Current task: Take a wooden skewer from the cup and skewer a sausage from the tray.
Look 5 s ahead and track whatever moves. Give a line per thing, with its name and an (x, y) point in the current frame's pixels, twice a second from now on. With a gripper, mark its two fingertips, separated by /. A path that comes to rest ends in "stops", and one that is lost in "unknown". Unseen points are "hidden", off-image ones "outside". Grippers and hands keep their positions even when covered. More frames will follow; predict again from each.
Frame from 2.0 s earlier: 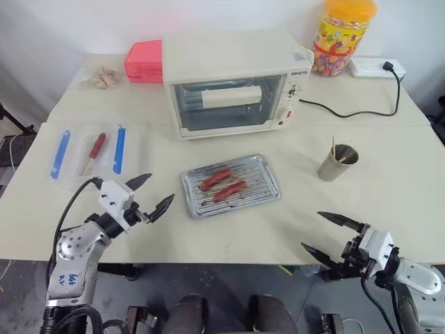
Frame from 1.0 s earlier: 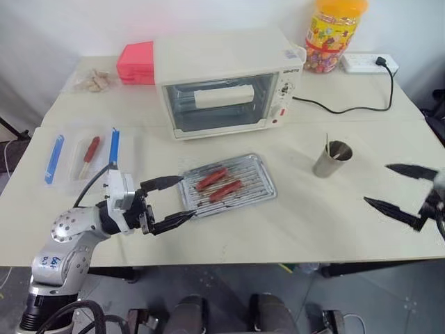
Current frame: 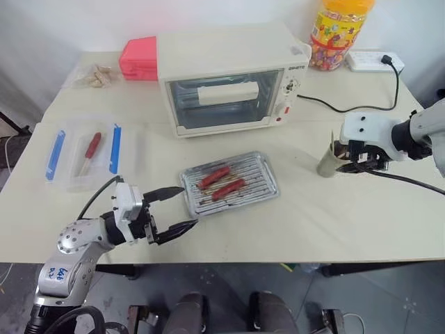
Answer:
wooden skewer: (333, 146) (333, 146) (333, 146) (334, 147) (336, 150) (340, 150) (349, 136) (336, 114) (293, 139) (250, 164) (225, 179)
left gripper: (185, 189)/(198, 221) (184, 189)/(197, 221) (184, 188)/(198, 219) (183, 188)/(198, 219) (183, 189)/(197, 220) (183, 190)/(197, 221) (183, 190)/(197, 221) (185, 188)/(197, 217) (196, 182)/(208, 209) (208, 176)/(218, 200) (217, 177)/(223, 190)
right gripper: (334, 143)/(336, 170) (334, 143)/(336, 168) (334, 144)/(338, 161) (335, 145)/(338, 157) (336, 147)/(337, 154) (342, 142)/(342, 146) (362, 112)/(363, 116) (357, 88)/(358, 93) (316, 115)/(317, 119) (275, 142)/(276, 146) (250, 159)/(251, 163)

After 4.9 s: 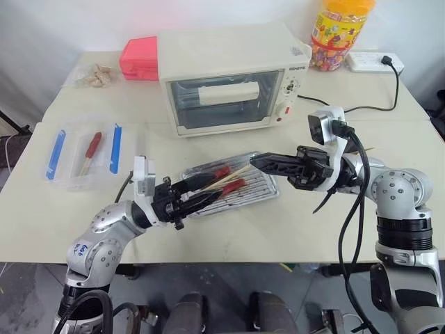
wooden skewer: (225, 180) (225, 178) (195, 179) (182, 183) (169, 187) (158, 190) (180, 203) (202, 215) (222, 219) (228, 218) (232, 216)
red sausage: (228, 189) (228, 189) (228, 189) (227, 190) (226, 190) (223, 190) (242, 193) (261, 197) (272, 204) (272, 207) (274, 209)
left gripper: (216, 175)/(223, 191) (220, 182)/(222, 185) (179, 189)/(181, 193) (168, 193)/(170, 196) (157, 197)/(159, 200) (147, 200)/(150, 202) (168, 209)/(170, 212) (188, 218)/(190, 222) (208, 219)/(208, 224) (214, 218)/(215, 222) (217, 216)/(218, 221)
right gripper: (250, 159)/(251, 163) (250, 159)/(251, 162) (282, 162)/(280, 194) (260, 168)/(260, 197) (239, 174)/(240, 200) (219, 182)/(222, 203) (240, 186)/(243, 203) (262, 191)/(264, 203) (274, 200)/(275, 208) (275, 202)/(276, 211) (277, 204)/(278, 213)

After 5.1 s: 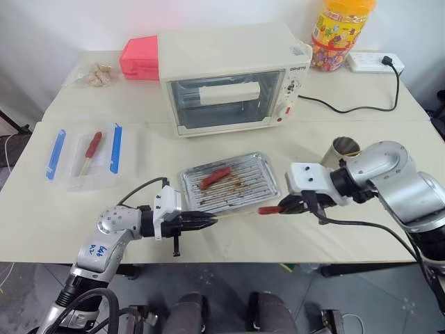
wooden skewer: (232, 216) (231, 215) (231, 215) (231, 215) (232, 215) (232, 215) (235, 217) (238, 216) (243, 215) (248, 213) (216, 200)
red sausage: (275, 209) (275, 209) (273, 209) (276, 208) (275, 208) (272, 207) (269, 211) (268, 212) (268, 211) (268, 210) (232, 195)
left gripper: (217, 216)/(218, 221) (217, 215)/(217, 220) (216, 215)/(217, 220) (217, 215)/(217, 220) (217, 216)/(218, 221) (216, 216)/(217, 221) (219, 217)/(220, 222) (222, 217)/(223, 221) (228, 214)/(228, 219) (233, 212)/(234, 216) (203, 203)/(205, 206)
right gripper: (278, 205)/(280, 213) (278, 204)/(279, 213) (276, 204)/(277, 213) (279, 204)/(280, 212) (278, 203)/(280, 211) (275, 202)/(276, 211) (272, 206)/(274, 214) (271, 207)/(272, 216) (270, 206)/(272, 215) (269, 206)/(271, 215) (270, 192)/(271, 213)

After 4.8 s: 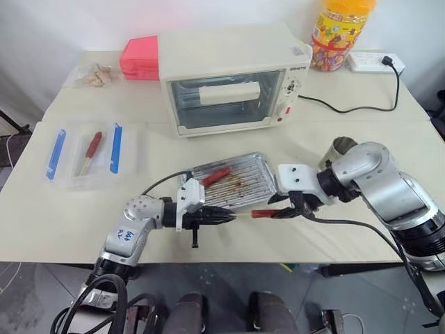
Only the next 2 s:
wooden skewer: (250, 214) (165, 178) (89, 141) (81, 139) (89, 154)
red sausage: (268, 214) (178, 167) (94, 122) (85, 123) (95, 140)
left gripper: (235, 213)/(236, 217) (155, 187)/(158, 189) (83, 157)/(88, 157) (78, 149)/(83, 149) (81, 152)/(104, 155)
right gripper: (268, 202)/(271, 218) (273, 176)/(272, 206) (275, 154)/(269, 196) (274, 150)/(264, 192) (274, 153)/(265, 196)

